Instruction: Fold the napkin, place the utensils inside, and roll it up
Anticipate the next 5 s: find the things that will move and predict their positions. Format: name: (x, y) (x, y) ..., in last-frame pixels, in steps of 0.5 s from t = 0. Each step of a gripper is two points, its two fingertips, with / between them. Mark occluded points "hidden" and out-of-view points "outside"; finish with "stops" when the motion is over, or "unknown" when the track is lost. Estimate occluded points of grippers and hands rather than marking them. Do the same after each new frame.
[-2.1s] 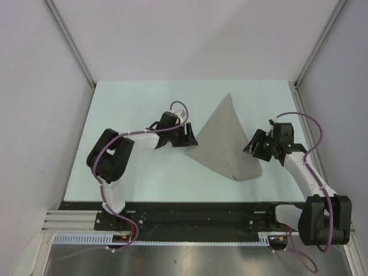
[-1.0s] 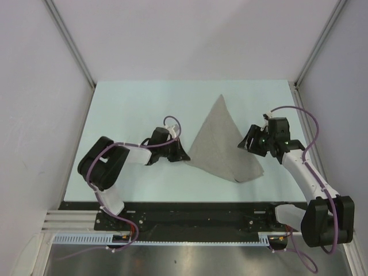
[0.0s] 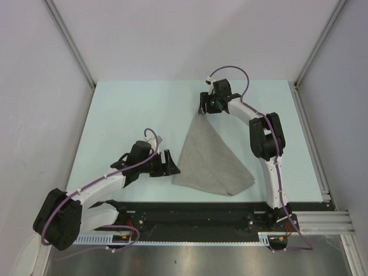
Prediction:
robot's left gripper: (167, 173)/(179, 171) (149, 129)/(165, 130) (143, 130)/(160, 130) (142, 132)/(159, 133) (139, 132)/(156, 132) (139, 132)/(155, 132) (140, 133)/(156, 133) (140, 133)/(156, 132) (140, 134)/(156, 134) (140, 134)/(156, 134) (150, 139)/(165, 138)
robot's right gripper: (199, 112)/(208, 112) (198, 110)/(205, 109) (198, 110)/(203, 109) (197, 110)/(197, 110) (196, 113)/(196, 113) (184, 120)/(184, 120) (186, 151)/(186, 151) (182, 159)/(182, 159) (179, 167)/(179, 167) (175, 177)/(182, 173) (185, 162)/(197, 157)

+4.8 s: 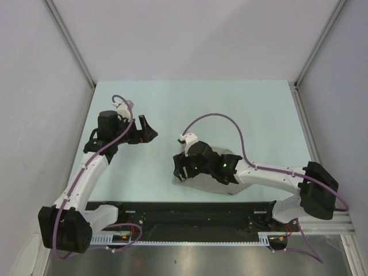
grey cloth napkin: (210, 168) (210, 168) (210, 168) (209, 168) (194, 159) (184, 158) (182, 159) (182, 158) (193, 150) (198, 147) (198, 147)
robot's left gripper: (142, 135)/(157, 134) (169, 147)/(182, 144) (182, 152)/(189, 150) (187, 151)/(187, 151) (163, 147)/(163, 147) (156, 155)/(156, 155) (150, 162)/(158, 157) (144, 165)/(155, 156) (144, 164)/(156, 156) (153, 159)/(164, 154) (162, 153)/(167, 150)
robot's right gripper: (175, 173)/(187, 165) (212, 160)/(225, 160) (230, 158)/(243, 163) (230, 161)/(243, 166) (224, 165)/(238, 169) (216, 160)/(227, 164) (210, 153)/(218, 156) (212, 152)/(212, 152) (222, 138)/(222, 138) (222, 132)/(231, 135) (220, 135)/(230, 137)

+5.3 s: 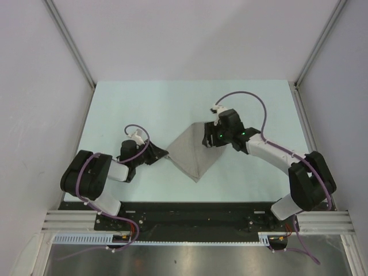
robot's left gripper: (165, 154)/(168, 152) (167, 152)/(168, 151) (167, 152)/(168, 152) (167, 152)/(167, 152) (167, 152)/(167, 152) (158, 149)/(166, 144) (148, 147)/(158, 141) (148, 154)/(158, 150) (162, 160)/(170, 159) (171, 159)/(179, 158) (174, 156)/(182, 155)
robot's right gripper: (203, 143)/(213, 140) (182, 163)/(189, 154) (178, 168)/(184, 159) (178, 169)/(183, 161) (177, 168)/(183, 160) (181, 162)/(181, 162) (178, 168)/(178, 168) (182, 162)/(182, 162) stops

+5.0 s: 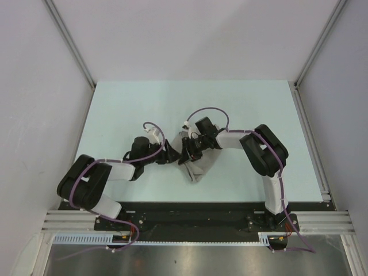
robot's left gripper: (174, 156)/(182, 155) (177, 153)/(185, 152) (172, 155)/(180, 152) (169, 153)/(177, 150) (172, 154)/(179, 151) (172, 154)/(179, 150) (172, 153)/(179, 150) (171, 153)/(178, 150) (169, 149)/(177, 146) (174, 153)/(182, 151) (177, 155)/(184, 154)
robot's right gripper: (179, 163)/(183, 163) (185, 159)/(194, 158) (180, 169)/(188, 166) (174, 173)/(183, 170) (173, 172)/(186, 164) (174, 173)/(188, 163) (176, 180)/(188, 170) (184, 175)/(188, 173) (187, 173)/(187, 172) stops

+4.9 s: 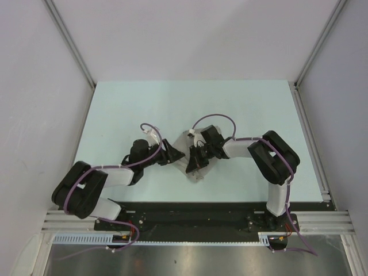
robot's left gripper: (178, 156)/(185, 154) (173, 163)/(181, 161) (179, 163)/(187, 161) (182, 161)/(189, 159) (186, 158)/(192, 156) stops
robot's right gripper: (187, 171)/(187, 171) (187, 171)/(187, 171) (187, 171)/(187, 171) (187, 171)/(188, 171) (191, 167)/(201, 165) (186, 180)/(197, 174) (182, 183)/(193, 176) (182, 181)/(195, 173) (186, 186)/(200, 178) (192, 174)/(208, 167) (188, 173)/(203, 166)

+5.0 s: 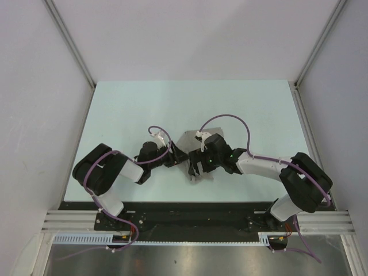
robot's left gripper: (183, 158)/(190, 155) (183, 158)/(190, 156) (182, 159)/(189, 156) (175, 154)/(183, 150) (165, 151)/(175, 149) (167, 151)/(176, 150) (171, 148)/(178, 148) (176, 150)/(176, 150) stops
robot's right gripper: (189, 172)/(203, 166) (178, 174)/(192, 166) (182, 180)/(192, 174) (188, 178)/(188, 178) (190, 174)/(190, 174) (190, 174)/(190, 174) (191, 173)/(191, 173) (189, 168)/(197, 168) (193, 178)/(207, 173) (188, 180)/(203, 173) (199, 174)/(202, 173)

